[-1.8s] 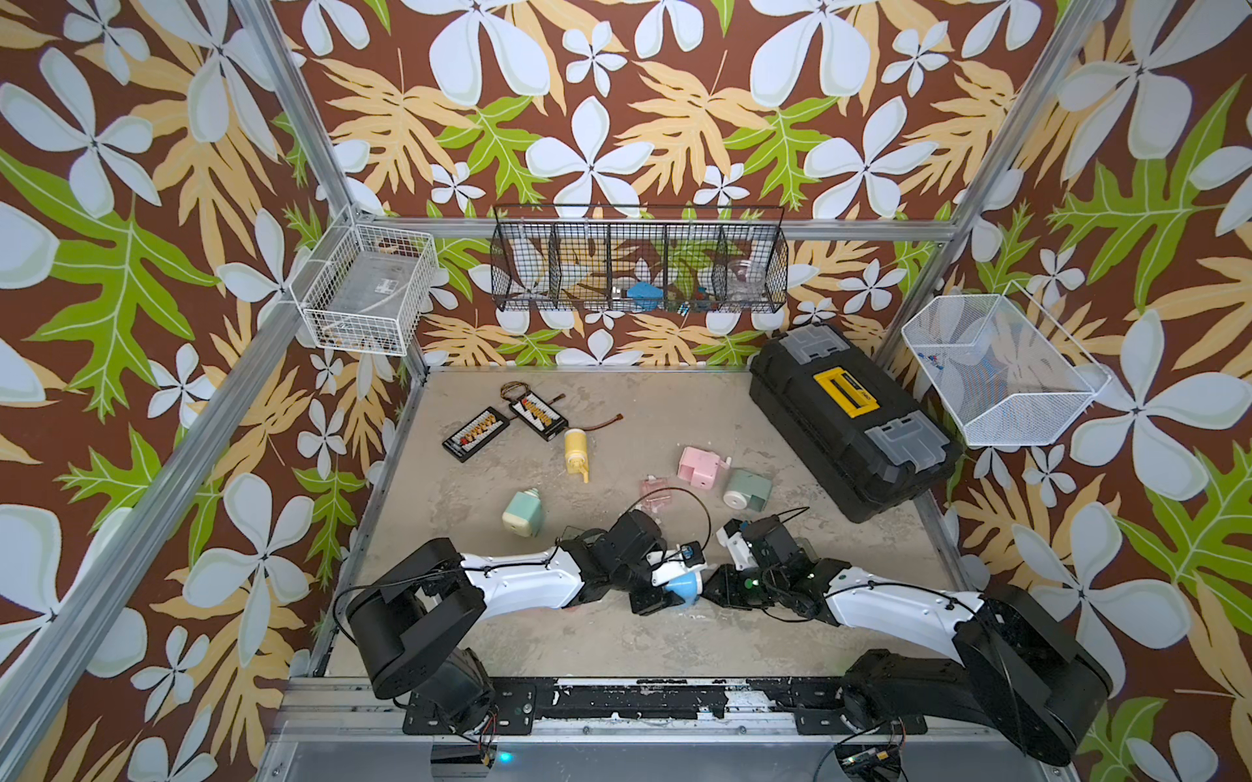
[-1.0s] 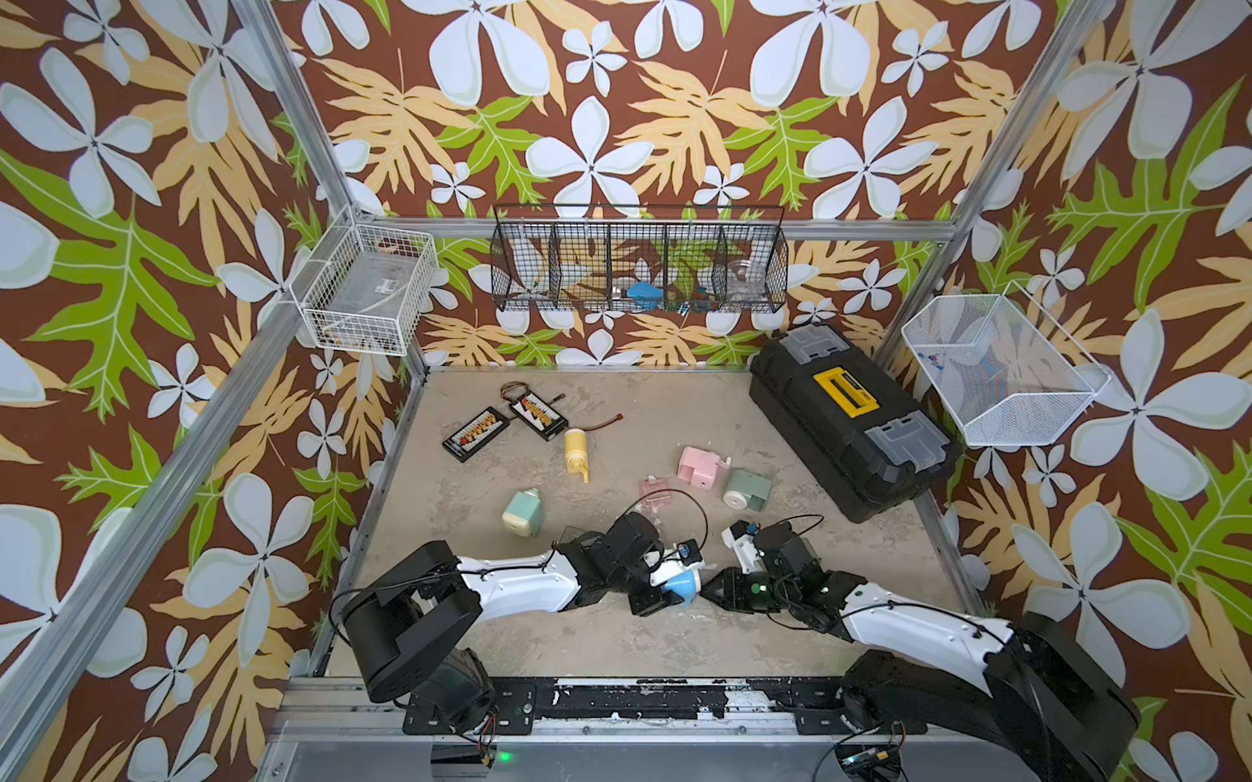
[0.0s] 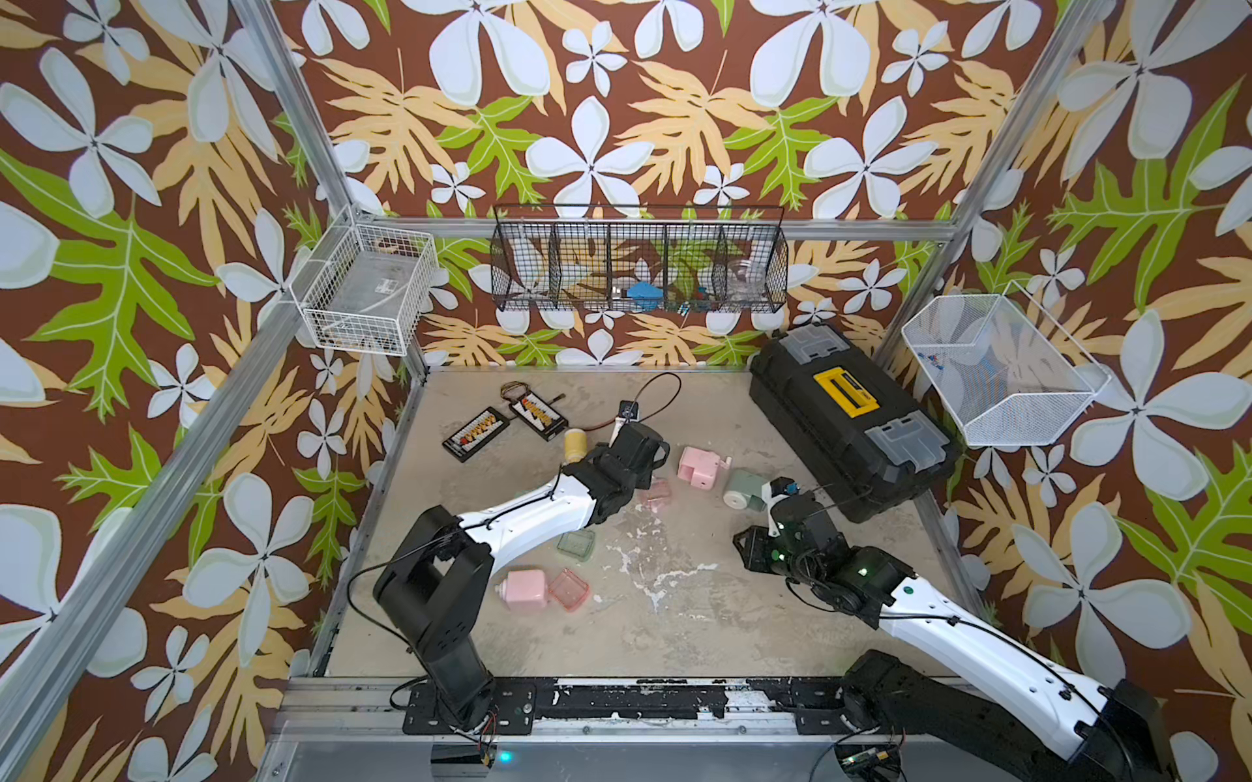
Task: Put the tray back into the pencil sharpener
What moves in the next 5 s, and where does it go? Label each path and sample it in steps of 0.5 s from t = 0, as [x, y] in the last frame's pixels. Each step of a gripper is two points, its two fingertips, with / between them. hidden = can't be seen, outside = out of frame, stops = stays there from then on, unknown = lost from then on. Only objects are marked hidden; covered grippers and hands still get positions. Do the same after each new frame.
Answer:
translucent pink tray: [569, 588] [569, 588] [569, 588] [569, 588] [569, 588] [569, 588] [569, 588] [569, 588] [569, 588] [586, 588] [626, 588]
robot's left gripper: [612, 450]/[641, 454] [611, 444]/[638, 444] [607, 450]/[633, 449] [602, 449]/[637, 447] [596, 420]/[633, 416] [569, 454]/[606, 452] [519, 468]/[558, 459] [476, 480]/[512, 459] [465, 473]/[501, 452] stops
robot's right gripper: [734, 539]/[745, 541] [734, 540]/[745, 542] [733, 540]/[744, 542] [732, 540]/[744, 542] [730, 534]/[742, 536] [698, 512]/[712, 511] [636, 551]/[652, 544] [573, 574]/[590, 560] [569, 579]/[581, 566] [573, 578]/[578, 572] [588, 576]/[589, 575]

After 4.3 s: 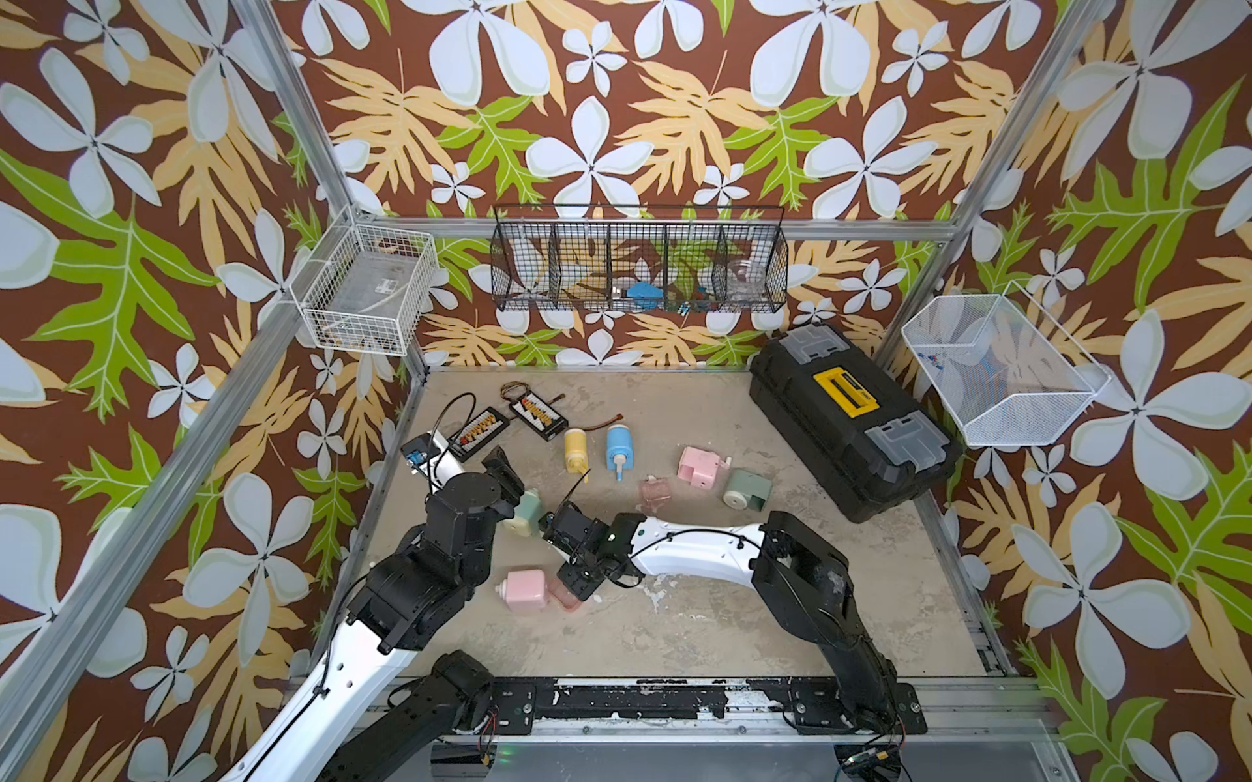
translucent pink tray: [569, 588] [610, 588] [651, 588] [671, 598] [666, 600] [659, 594] [659, 594] hidden hidden [659, 594] [659, 594]
robot's left gripper: [464, 472]/[500, 450] [461, 468]/[497, 447] [467, 468]/[503, 447] [480, 474]/[514, 454] [483, 476]/[516, 456] [482, 475]/[517, 455] [468, 475]/[504, 452] [424, 471]/[456, 444] stops
robot's right gripper: [571, 580]/[580, 570] [577, 577]/[578, 576] [644, 571]/[644, 570] [674, 581]/[674, 580] [661, 589]/[661, 588] [657, 589]/[657, 570] [644, 576]/[646, 550] [574, 624]/[576, 584] [532, 614]/[536, 562] [520, 616]/[523, 568] [523, 610]/[524, 584]

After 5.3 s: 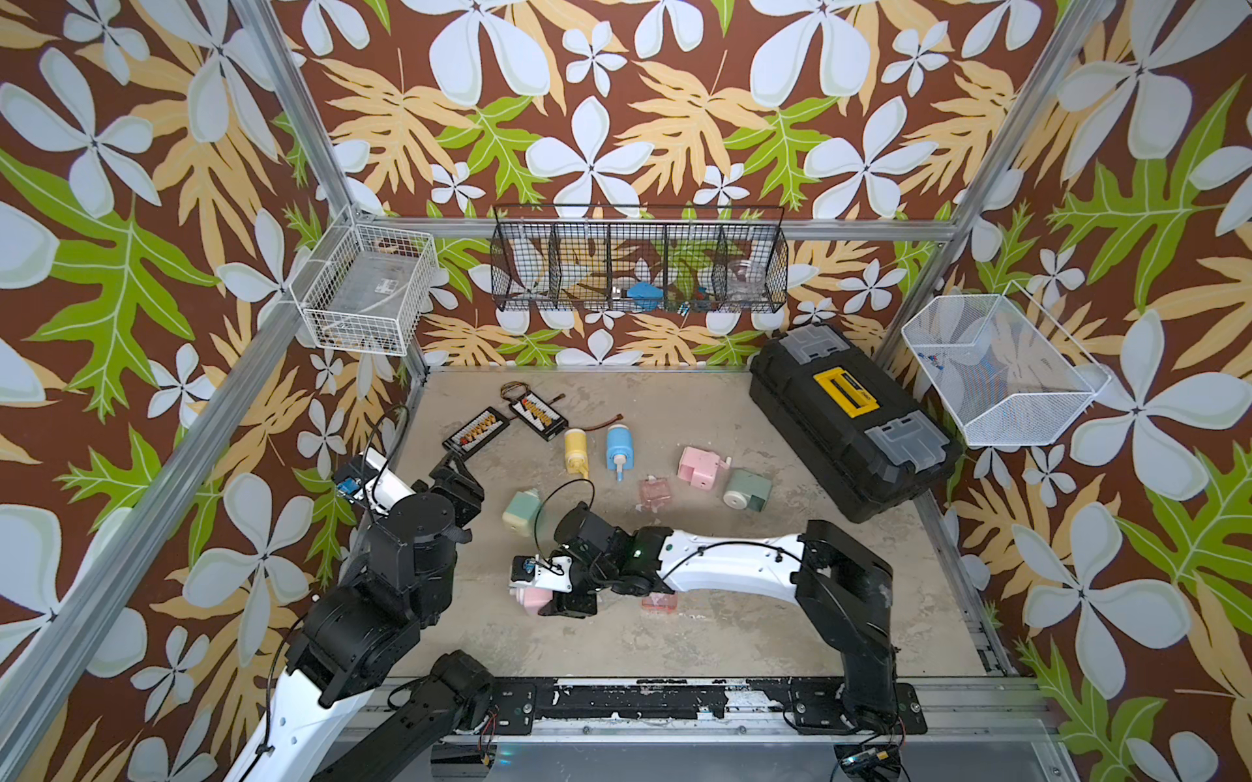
pink pencil sharpener: [538, 592] [603, 596] [599, 590] [600, 588] [601, 586] stops
robot's left gripper: [426, 481]/[457, 454] [449, 486]/[481, 461] [466, 487]/[498, 465] [467, 485]/[499, 464] [481, 471]/[518, 456] [576, 482]/[605, 516] [602, 545]/[608, 602] [598, 566]/[598, 617] [602, 562]/[603, 606] [601, 574]/[603, 608] [615, 578]/[616, 610]
robot's right gripper: [541, 612]/[542, 580] [605, 617]/[605, 585] [599, 610]/[601, 580] [600, 616]/[601, 570] [600, 593]/[610, 539] [674, 537]/[701, 531] [684, 550]/[711, 552] [687, 556]/[714, 558] [682, 563]/[708, 566] [668, 575]/[693, 577] [671, 583]/[688, 585]

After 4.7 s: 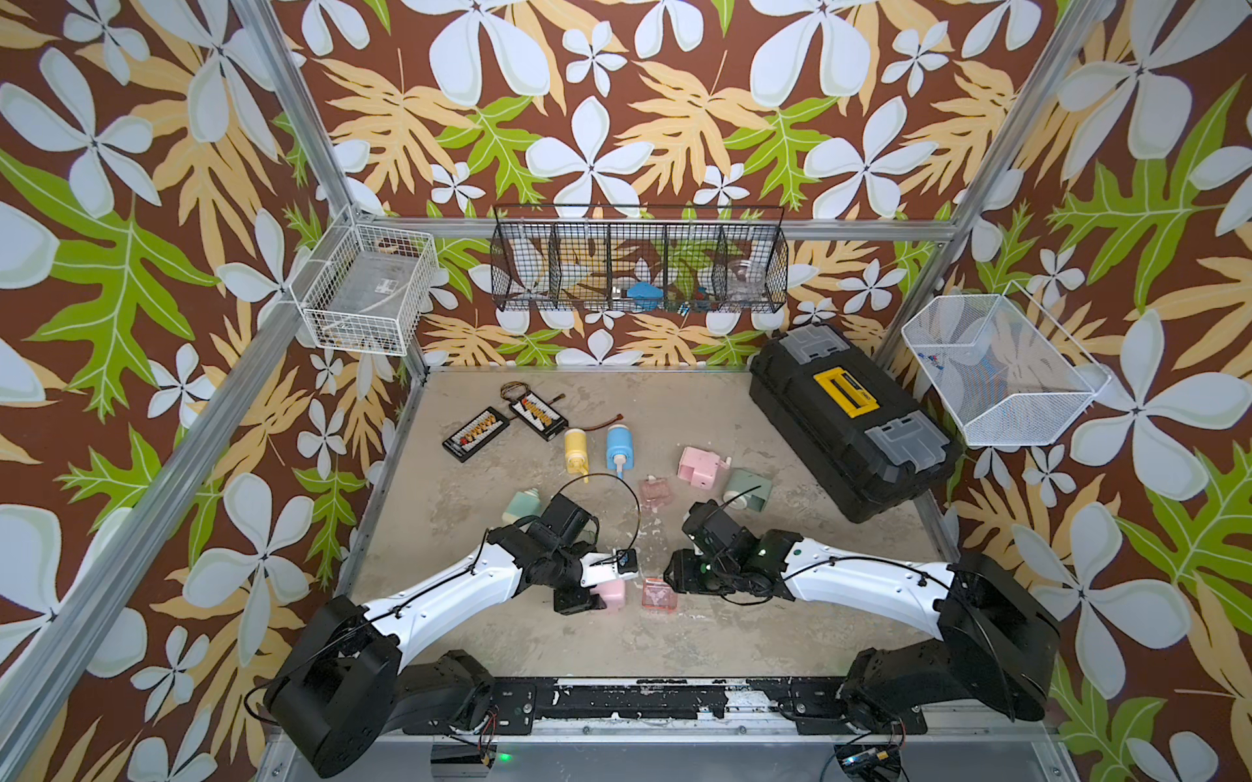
pink pencil sharpener: [604, 586] [614, 588] [624, 590] [631, 590] [636, 590] [634, 590] [632, 589] [634, 585] [628, 529] [605, 485] [577, 473]
robot's left gripper: [602, 576]/[604, 607] [620, 575]/[623, 607] [623, 576]/[625, 608] [628, 577]/[629, 609] [631, 576]/[631, 608] [629, 576]/[631, 608] [628, 576]/[632, 608] [628, 576]/[634, 607] [627, 528]/[644, 556] [564, 447]/[595, 455] [523, 430]/[552, 431]
robot's right gripper: [665, 577]/[688, 579] [671, 590]/[686, 591] [666, 596]/[677, 597] [667, 596]/[674, 597] [664, 594]/[669, 595] [676, 575]/[688, 577] [662, 594]/[670, 594] [654, 597]/[661, 598] [715, 536]/[726, 539] [720, 528]/[732, 531] [725, 528]/[737, 531]

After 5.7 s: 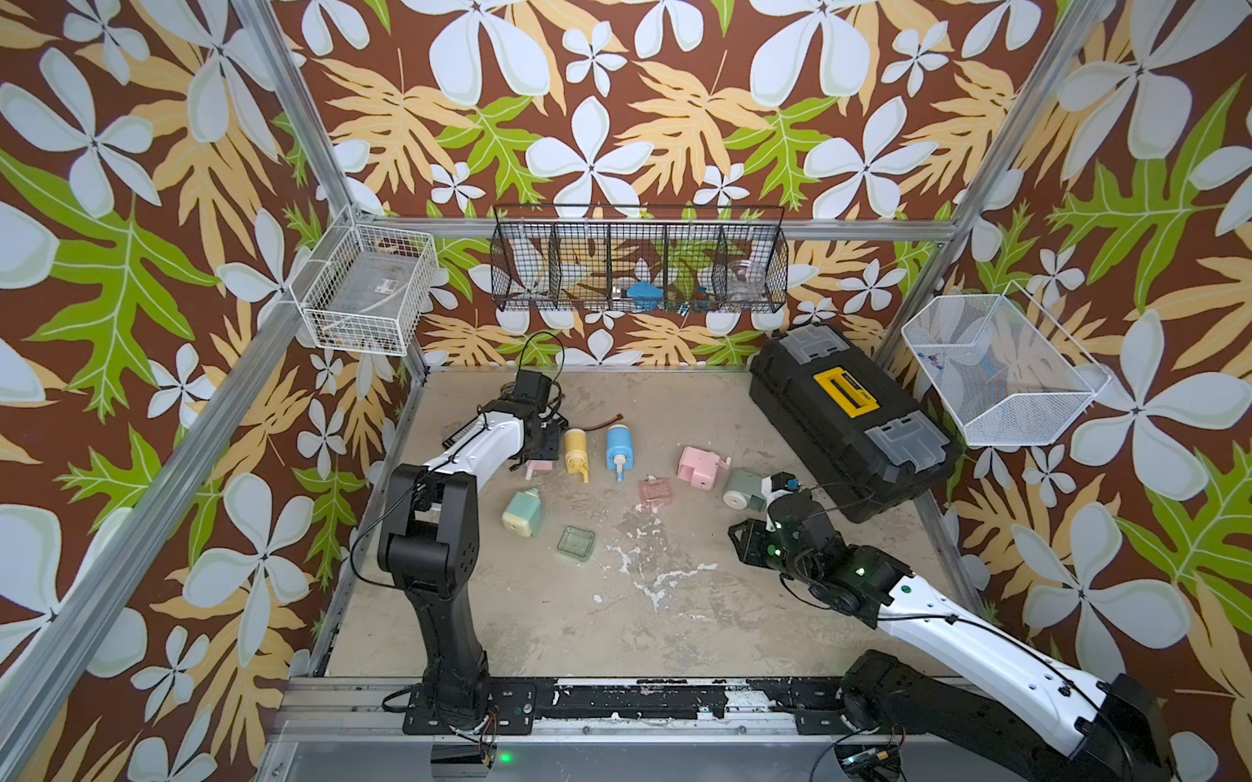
robot's left gripper: [526, 448]/[552, 449] [528, 453]/[554, 454] [528, 453]/[554, 453] [522, 453]/[556, 453] [507, 440]/[545, 439] [493, 437]/[530, 432] [490, 471]/[523, 460] [473, 489]/[504, 473] [453, 510]/[482, 490] stops
robot's right gripper: [729, 531]/[741, 533] [729, 532]/[741, 535] [728, 531]/[739, 534] [725, 533]/[737, 535] [720, 532]/[732, 534] [660, 528]/[676, 525] [592, 518]/[612, 500] [579, 521]/[591, 496] [575, 530]/[585, 505] [574, 535]/[582, 513] [577, 535]/[580, 528]

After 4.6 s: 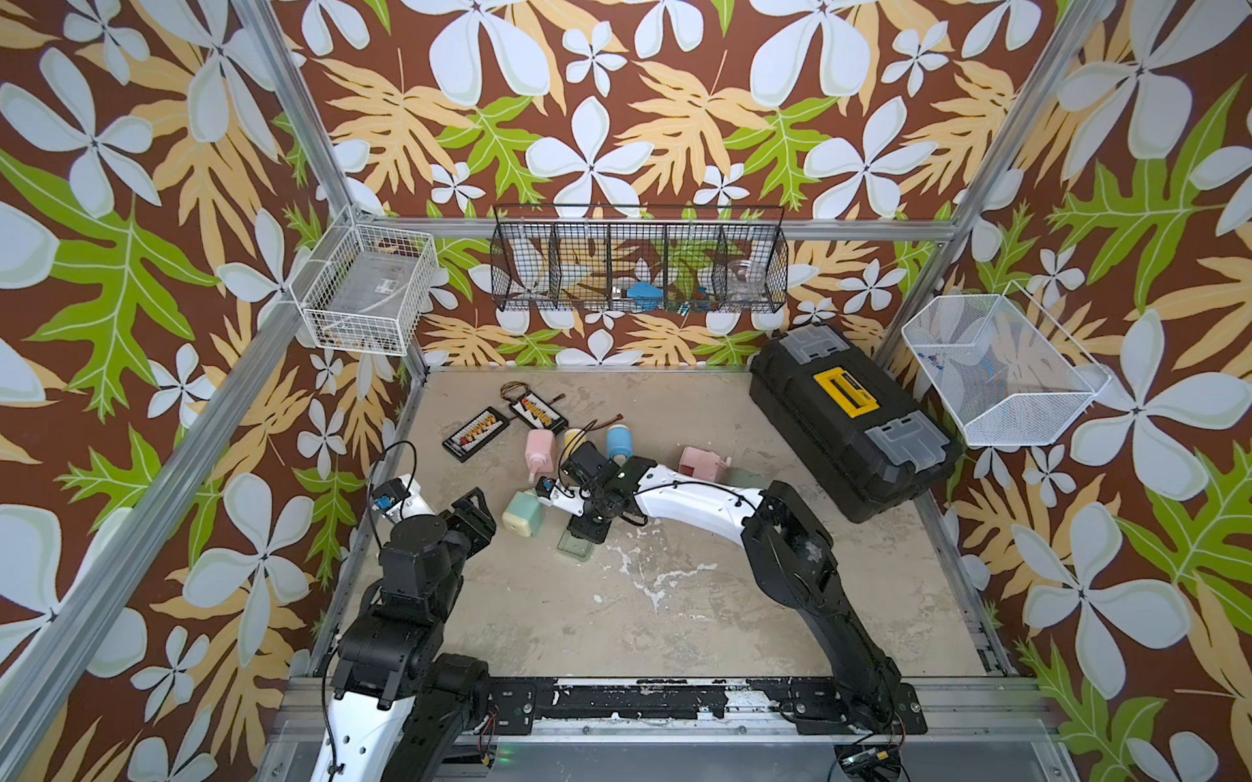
translucent green tray: [575, 542] [579, 538] [597, 542] [626, 565] [644, 579] stops
mint green pencil sharpener: [522, 512] [522, 512] [522, 512] [522, 512] [522, 512] [522, 512] [522, 512] [522, 512] [522, 512] [531, 518] [538, 538]
robot's left gripper: [451, 512]/[480, 491] [451, 509]/[480, 489] [454, 508]/[481, 487] [466, 513]/[494, 493] [472, 511]/[501, 493] [493, 511]/[530, 495] [496, 496]/[540, 490] [496, 511]/[539, 510] [509, 513]/[536, 513] [513, 512]/[540, 502] [528, 563]/[549, 540]
robot's right gripper: [574, 535]/[582, 516] [578, 534]/[580, 530] [607, 538]/[608, 537] [656, 572]/[657, 571] [644, 570]/[655, 555] [655, 562]/[672, 551] [666, 551]/[687, 540] [672, 551]/[694, 541] [678, 551]/[699, 541] stops

